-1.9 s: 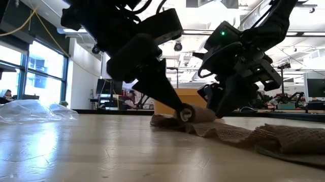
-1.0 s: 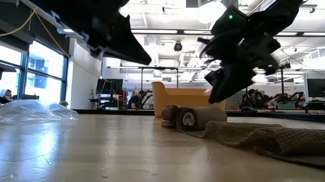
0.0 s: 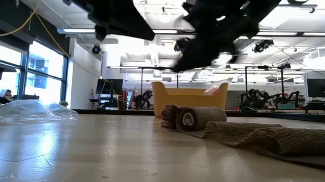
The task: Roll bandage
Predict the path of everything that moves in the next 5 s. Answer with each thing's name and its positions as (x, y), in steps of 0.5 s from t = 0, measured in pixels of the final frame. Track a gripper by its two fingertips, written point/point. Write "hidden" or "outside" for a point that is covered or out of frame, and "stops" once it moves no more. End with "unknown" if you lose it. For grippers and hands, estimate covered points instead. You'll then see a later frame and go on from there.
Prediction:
tan elastic bandage: (239, 132) (239, 136) (178, 126) (178, 126) (178, 126) (175, 124) (199, 97) (201, 104) (202, 110) (206, 117) (219, 120)
robot's left gripper: (154, 36)/(154, 36) (157, 55)/(157, 55) (146, 59)/(146, 59) (147, 61)/(147, 61) (147, 61)/(147, 61) (150, 58)/(150, 58) (152, 31)/(152, 31) (154, 34)/(154, 34) (154, 65)/(160, 62) (124, 89)/(131, 89) (137, 92)/(145, 91)
robot's right gripper: (177, 72)/(174, 71) (203, 119)/(201, 118) (177, 91)/(176, 91) (274, 123)/(248, 123) (299, 135)/(259, 130) (250, 152)/(237, 150) (282, 47)/(282, 47) outside outside outside outside

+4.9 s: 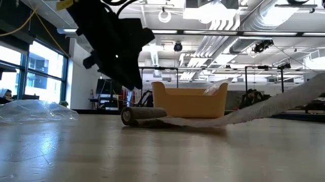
tan elastic bandage: (218, 121) (221, 117) (223, 113) (231, 106) (237, 112) (231, 115) (227, 116) (206, 115) (176, 124) (166, 116) (168, 107)
robot's left gripper: (133, 88)/(140, 88) (140, 119)/(150, 118) (137, 114)/(138, 114) (130, 92)/(131, 92) (133, 90)/(134, 90) (120, 90)/(122, 91) (109, 92)/(109, 93) (120, 91)/(121, 92) (121, 89)/(122, 90) (142, 72)/(142, 73) (146, 61)/(145, 62)
robot's right gripper: outside outside outside outside outside outside outside outside outside (234, 32)/(224, 39) (196, 52)/(185, 58)

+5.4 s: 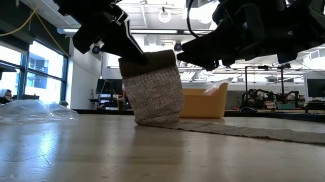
tan elastic bandage: (169, 106) (168, 106) (168, 105) (168, 104) (187, 95) (203, 87) (209, 85) (216, 82) (229, 78) (223, 81) (205, 88)
robot's left gripper: (147, 60)/(147, 61) (146, 60)/(146, 61) (149, 56)/(149, 57) (152, 52)/(152, 53) (118, 47)/(123, 43) outside outside outside (193, 7)/(201, 5) outside outside
robot's right gripper: (184, 48)/(179, 57) (174, 47)/(171, 57) (173, 49)/(170, 61) (169, 56)/(169, 57) (197, 54)/(197, 54) (241, 10)/(241, 10) (234, 10)/(234, 10) outside outside (240, 10)/(240, 10) (223, 27)/(223, 27)

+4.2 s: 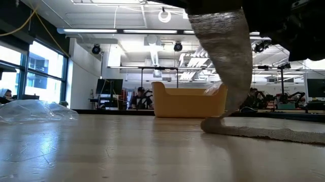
tan elastic bandage: (234, 76) (216, 84) (198, 91) (186, 99) (182, 106) (177, 112) (173, 117) (176, 101) (184, 58) (157, 41) (165, 48)
robot's left gripper: (192, 5)/(201, 3) outside outside (170, 2)/(170, 2) (141, 9)/(141, 9) (123, 26)/(123, 26) (115, 44)/(115, 44) (115, 41)/(116, 41) (107, 38)/(107, 38) (107, 42)/(107, 42) (124, 68)/(124, 68)
robot's right gripper: outside (228, 25)/(228, 25) (222, 28)/(222, 28) (208, 54)/(204, 56) (209, 65)/(205, 67) (299, 90)/(274, 93) outside outside outside outside outside

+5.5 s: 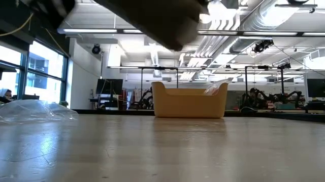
tan elastic bandage: (160, 15) (155, 42) (149, 70) (180, 63) (203, 80) (177, 112) (147, 121) (136, 115) (142, 86) (168, 32) (184, 20)
robot's left gripper: outside outside outside outside outside (162, 10)/(162, 10) (130, 55)/(130, 55) (128, 55)/(128, 55) (119, 48)/(119, 48) (119, 50)/(119, 50) (151, 21)/(151, 21)
robot's right gripper: (194, 1)/(194, 1) (192, 57)/(192, 57) (199, 64)/(197, 64) (281, 10)/(262, 18) outside (324, 22)/(283, 31) (270, 86)/(230, 90) (205, 150)/(180, 142) (268, 106)/(267, 106) outside outside

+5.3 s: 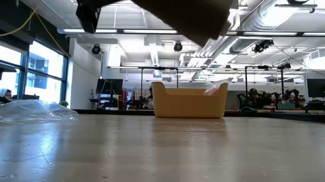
tan elastic bandage: (193, 13) (207, 21) (187, 38) (196, 48) (206, 58) (207, 62) (203, 62) (208, 63) (208, 62) (203, 61) (226, 66)
robot's right gripper: outside (202, 51)/(202, 51) (187, 81)/(187, 81) (236, 87)/(223, 88) outside outside outside outside outside outside outside

